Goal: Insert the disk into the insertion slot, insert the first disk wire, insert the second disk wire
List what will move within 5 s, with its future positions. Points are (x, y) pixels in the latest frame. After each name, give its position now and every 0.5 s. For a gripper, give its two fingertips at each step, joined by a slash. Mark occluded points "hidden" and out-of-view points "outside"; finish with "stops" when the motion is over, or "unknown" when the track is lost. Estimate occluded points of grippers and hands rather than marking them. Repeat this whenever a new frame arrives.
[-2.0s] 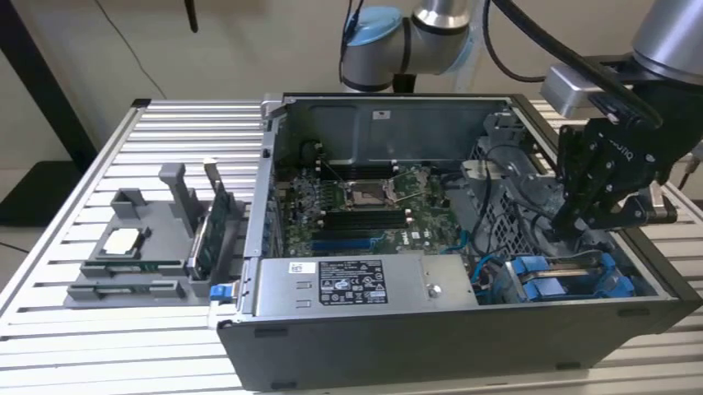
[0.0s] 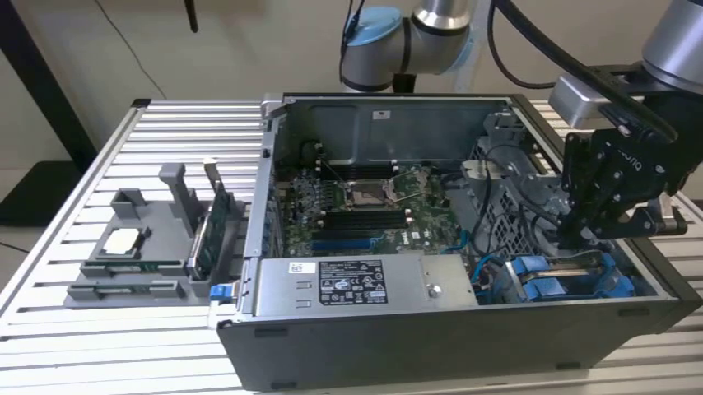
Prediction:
gripper: (568, 236)/(572, 243) (568, 237)/(573, 244) (573, 243)/(578, 251) (575, 245)/(580, 252) stops

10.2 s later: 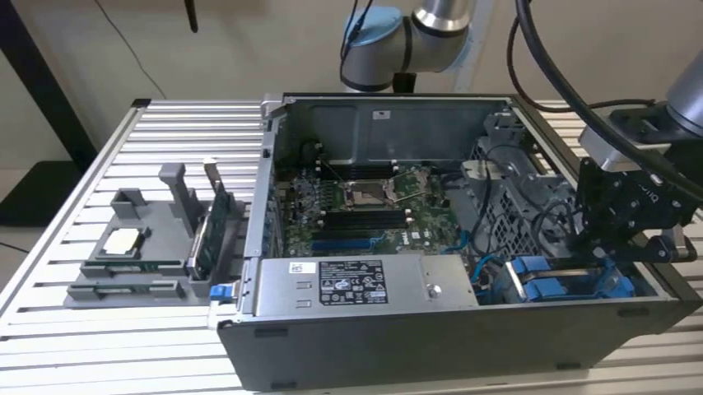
gripper: (577, 253)/(582, 261) (576, 249)/(585, 262) (580, 245)/(589, 258) (584, 240)/(593, 253) (587, 235)/(596, 248) (591, 231)/(600, 244) (595, 225)/(605, 238) (599, 221)/(608, 234) stops

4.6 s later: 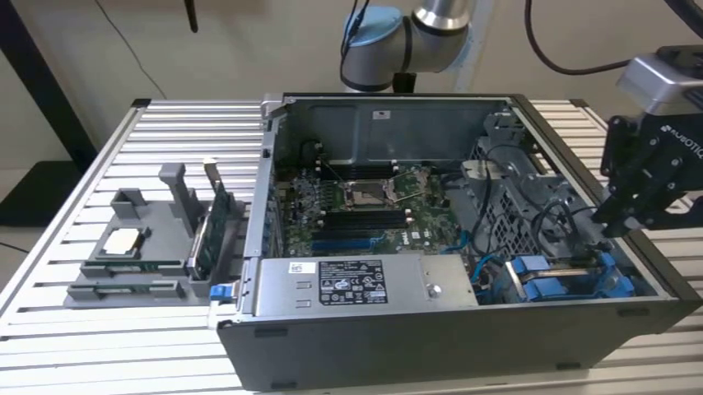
gripper: (601, 220)/(611, 233) (604, 220)/(615, 233) (608, 220)/(618, 233) (609, 220)/(619, 233) (609, 219)/(620, 232) (612, 219)/(622, 232) (616, 219)/(627, 232) stops

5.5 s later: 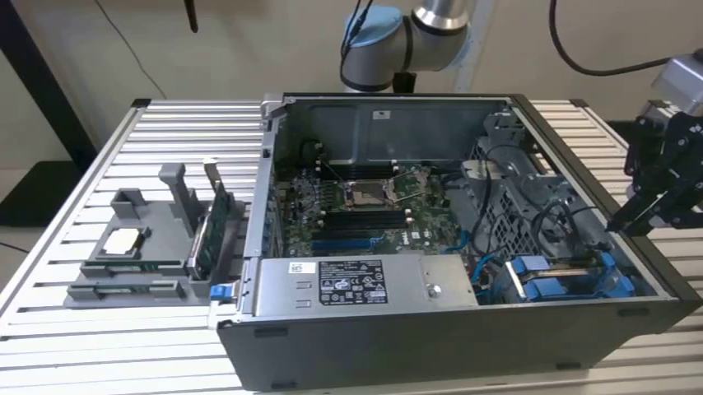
black disk cable: (560, 215) (560, 215) (560, 215) (558, 214) (557, 213) (557, 213) (557, 213) (556, 212) (553, 210) (549, 207) (545, 204)
gripper: (624, 219)/(634, 232) (620, 217)/(630, 230) (616, 213)/(626, 226) (613, 212)/(622, 225) (615, 217)/(618, 222) (615, 217)/(618, 222) (615, 217)/(618, 222) (615, 216)/(618, 221) (614, 214)/(617, 219) (611, 209)/(614, 214) (608, 203)/(611, 208)

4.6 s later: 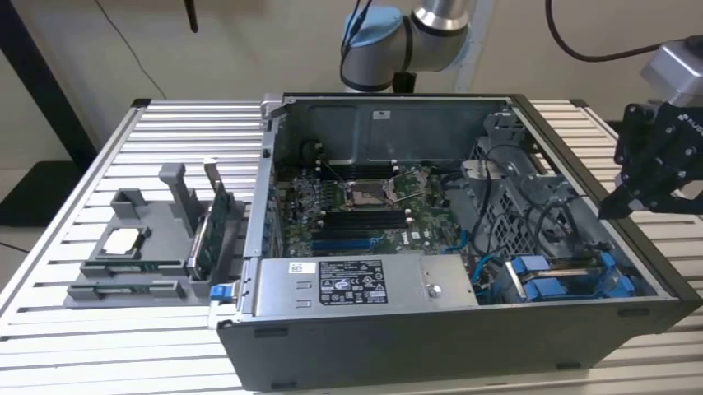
black disk cable: (548, 206) (544, 203) (541, 200) (538, 196) (534, 195) (531, 193) (527, 192) (525, 193) (524, 194) stops
gripper: (610, 208)/(614, 213) (607, 202)/(610, 207) (606, 194)/(609, 199) (607, 186)/(610, 191) (602, 183)/(605, 188) (593, 181)/(597, 186) (585, 183)/(588, 188) (581, 186)/(584, 191) (581, 190)/(584, 195) (579, 196)/(582, 201) (577, 202)/(580, 207)

